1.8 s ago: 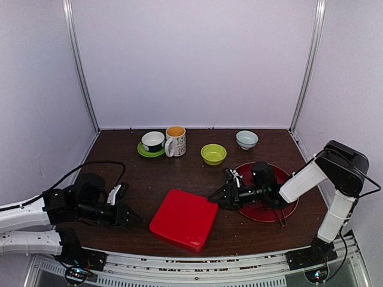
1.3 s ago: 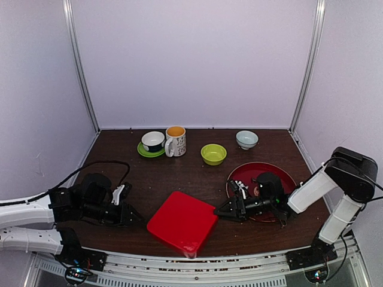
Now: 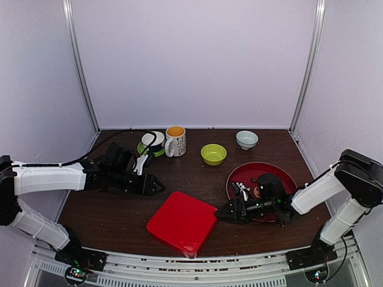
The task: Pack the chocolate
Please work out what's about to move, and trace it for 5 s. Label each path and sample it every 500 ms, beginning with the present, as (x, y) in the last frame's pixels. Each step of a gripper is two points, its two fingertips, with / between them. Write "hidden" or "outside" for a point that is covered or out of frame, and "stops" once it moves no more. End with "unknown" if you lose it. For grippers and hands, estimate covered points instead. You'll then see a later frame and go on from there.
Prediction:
red square tin with lid: (183, 224) (183, 224) (182, 223) (181, 223) (181, 221) (180, 218) (180, 216) (182, 216) (185, 216) (187, 217) (187, 218)
robot's left gripper: (157, 188)/(164, 189) (159, 187)/(166, 187) (161, 189)/(168, 190) (167, 195)/(171, 195) (169, 194)/(171, 194) (173, 189)/(175, 189) (176, 186)/(179, 186) (178, 186)/(181, 186) (180, 187)/(183, 187) stops
robot's right gripper: (215, 214)/(221, 218) (217, 217)/(223, 221) (213, 218)/(219, 222) (212, 217)/(216, 220) (211, 216)/(215, 220) (210, 217)/(212, 220) (210, 219)/(211, 220) (211, 222)/(214, 224) (219, 216)/(226, 221) (219, 208)/(229, 213) (219, 208)/(226, 213)

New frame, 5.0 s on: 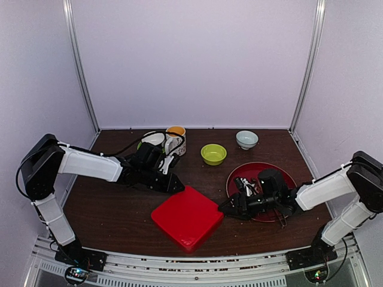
robot's left gripper: (181, 189)/(184, 189) (181, 188)/(184, 189) (181, 188)/(186, 189) (177, 172)/(183, 174) (148, 176)/(160, 179) (137, 187)/(152, 201) (148, 190)/(153, 215) (151, 205)/(151, 230) (155, 202)/(155, 226) (158, 207)/(158, 228) (162, 205)/(160, 227)
robot's right gripper: (219, 208)/(226, 213) (219, 210)/(222, 213) (219, 211)/(223, 215) (218, 199)/(233, 202) (234, 200)/(250, 207) (227, 208)/(245, 211) (223, 210)/(242, 212) (219, 210)/(237, 213) (216, 211)/(233, 215) (213, 215)/(227, 219) (214, 215)/(225, 218)

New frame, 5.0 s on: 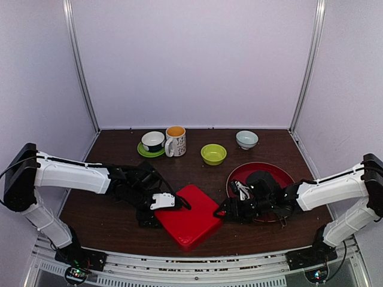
red square tin with lid: (189, 217) (188, 216) (188, 216) (187, 214) (185, 213) (189, 212) (196, 209) (198, 208) (198, 208) (198, 208) (198, 204)
robot's left gripper: (162, 205)/(160, 227) (162, 205)/(160, 225) (161, 205)/(159, 224) (159, 204)/(157, 224) (156, 204)/(155, 224) (157, 203)/(156, 224) (170, 199)/(171, 220) (170, 198)/(172, 220) (170, 199)/(173, 221) (169, 201)/(175, 222) (168, 200)/(177, 220)
robot's right gripper: (214, 215)/(225, 218) (216, 214)/(224, 218) (218, 213)/(223, 216) (219, 212)/(222, 214) (217, 209)/(218, 211) (217, 209)/(219, 211) (220, 212)/(223, 213) (223, 205)/(230, 210) (218, 212)/(226, 219) (211, 215)/(217, 223) (209, 213)/(213, 221)

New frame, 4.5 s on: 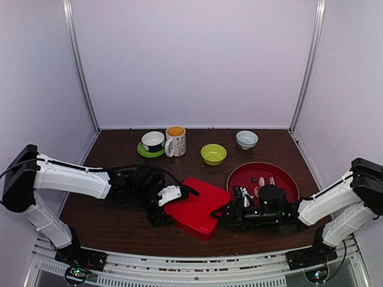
red square tin with lid: (197, 208) (198, 205) (197, 201) (197, 200) (197, 199) (197, 199) (197, 199) (197, 199) (198, 200) (196, 203) (195, 204)
robot's left gripper: (169, 201)/(174, 222) (168, 200)/(177, 220) (166, 198)/(177, 218) (168, 198)/(180, 219) (163, 198)/(177, 219) (139, 196)/(160, 207) (163, 221)/(180, 222) (171, 217)/(180, 215) (170, 206)/(178, 203) (156, 194)/(165, 192) (158, 199)/(169, 196)
robot's right gripper: (211, 215)/(218, 222) (209, 213)/(214, 221) (206, 214)/(210, 221) (214, 208)/(218, 214) (225, 191)/(233, 195) (231, 173)/(243, 176) (219, 172)/(233, 173) (210, 180)/(223, 181) (214, 191)/(226, 192) (216, 206)/(226, 207) (221, 208)/(228, 212)

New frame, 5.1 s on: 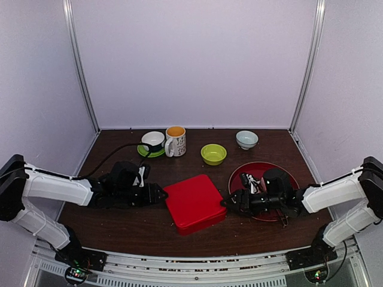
red square tin with lid: (195, 204) (195, 204) (196, 204) (196, 205) (196, 209) (197, 212) (197, 211) (198, 210) stops
robot's left gripper: (156, 197)/(167, 195) (156, 189)/(164, 187) (162, 191)/(168, 189) (167, 189)/(173, 187) (171, 189)/(176, 187) (167, 190)/(180, 189) (165, 209)/(179, 211) (172, 215)/(177, 214) (173, 211)/(178, 210) (176, 200)/(181, 199) (176, 199)/(181, 197)
robot's right gripper: (221, 203)/(229, 208) (217, 202)/(226, 207) (215, 202)/(224, 207) (214, 204)/(221, 209) (214, 209)/(221, 213) (218, 210)/(226, 214) (219, 220)/(228, 223) (218, 225)/(226, 228) (218, 225)/(224, 228) (213, 228)/(218, 231) (210, 230)/(215, 232)

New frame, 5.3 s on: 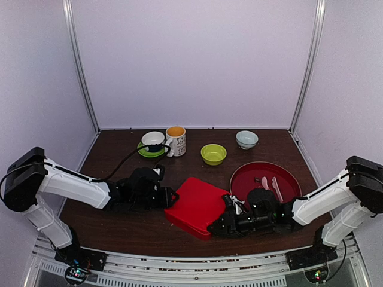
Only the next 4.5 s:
robot's left gripper: (173, 199)/(180, 198) (172, 198)/(178, 197) (177, 208)/(183, 207) (169, 211)/(178, 211) (166, 180)/(178, 180) (176, 170)/(189, 170) (187, 175)/(197, 175) (194, 182)/(201, 182) (196, 181)/(201, 182) (198, 181)/(204, 182)
robot's right gripper: (208, 230)/(213, 232) (206, 229)/(210, 231) (213, 226)/(225, 232) (213, 226)/(224, 237) (219, 228)/(229, 241) (217, 230)/(225, 245) (215, 231)/(219, 246) (216, 225)/(219, 238) (214, 225)/(216, 237) (213, 229)/(214, 235)

